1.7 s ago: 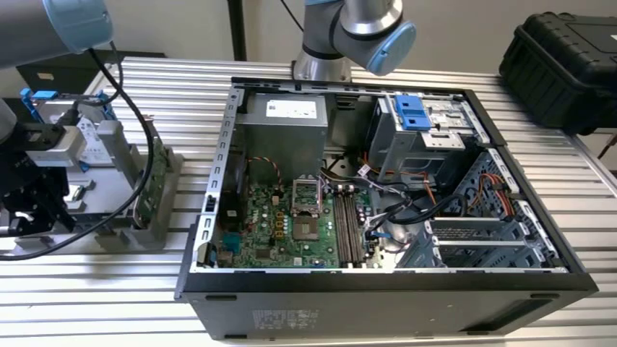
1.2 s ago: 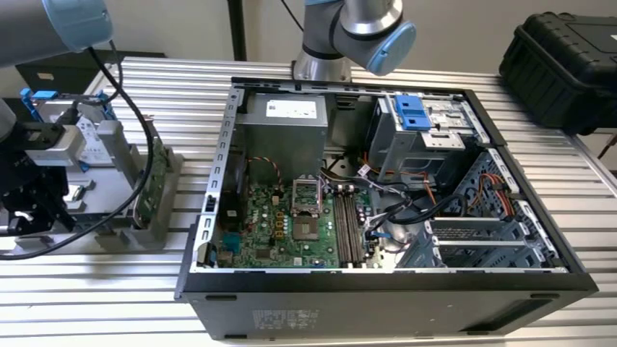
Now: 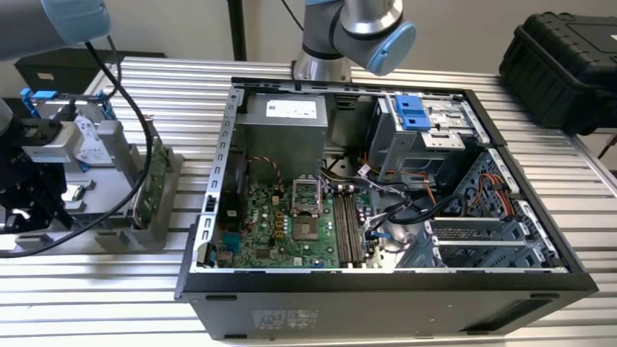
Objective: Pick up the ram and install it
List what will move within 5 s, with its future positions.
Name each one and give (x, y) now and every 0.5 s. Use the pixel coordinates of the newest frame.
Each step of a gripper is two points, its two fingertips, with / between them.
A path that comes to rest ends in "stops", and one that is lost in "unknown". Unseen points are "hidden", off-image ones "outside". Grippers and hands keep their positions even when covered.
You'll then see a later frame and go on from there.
RAM stick: (67, 229) (65, 228) (60, 224) (50, 216) (41, 209) (32, 201) (23, 191) (14, 179) (5, 167) (0, 156) (0, 146)
gripper: (60, 228)/(60, 228) (58, 226)/(58, 226) (55, 223)/(55, 223) (49, 217)/(49, 217) (42, 210)/(42, 210) (34, 201)/(34, 201) (24, 192)/(24, 192) (13, 181)/(13, 181) (1, 168)/(1, 168) outside outside

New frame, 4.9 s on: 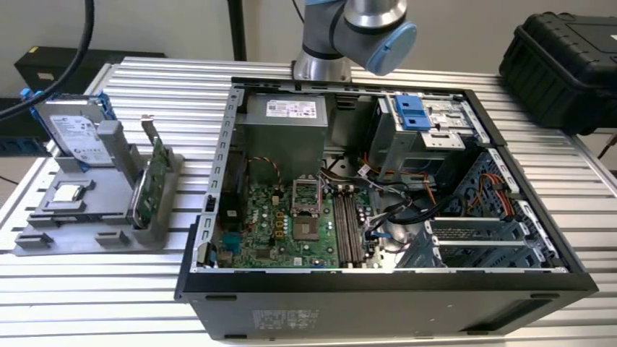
RAM stick: (0, 147) (0, 141) (0, 136) (0, 136) (0, 135) (4, 134) (22, 134) (41, 135) (60, 135) (80, 135) (102, 136)
gripper: outside outside outside outside outside outside (18, 134)/(18, 134) (41, 134)/(41, 134) (65, 135)/(65, 135) (89, 135)/(89, 135) (112, 136)/(112, 136)

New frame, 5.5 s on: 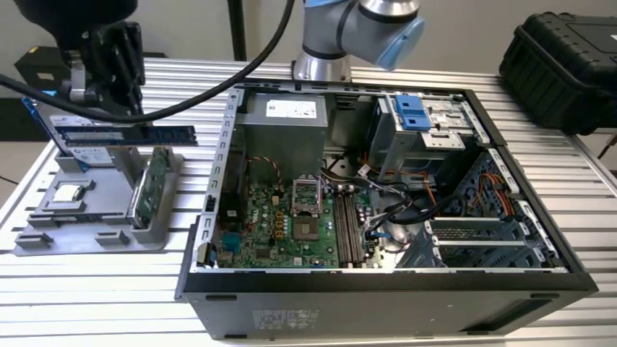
RAM stick: (126, 136) (149, 137) (171, 137) (193, 137) (215, 137) (237, 138) (259, 138) (281, 138) (304, 139) (324, 139) (344, 140)
gripper: (134, 136)/(134, 136) (157, 137)/(157, 137) (179, 137)/(179, 137) (201, 137)/(201, 137) (223, 138)/(223, 138) (245, 138)/(245, 138) (266, 139)/(266, 139) (287, 139)/(287, 139) (308, 139)/(308, 139) (329, 140)/(329, 140) (349, 140)/(349, 140)

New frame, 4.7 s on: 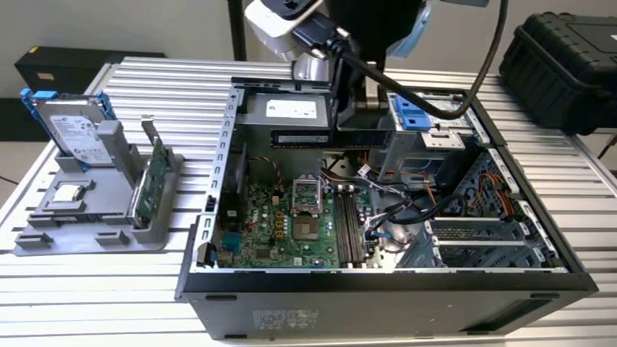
RAM stick: (332, 140) (352, 140) (366, 141) (372, 141) stops
gripper: (337, 140)/(337, 140) (358, 140)/(358, 140) (377, 140)/(377, 140) stops

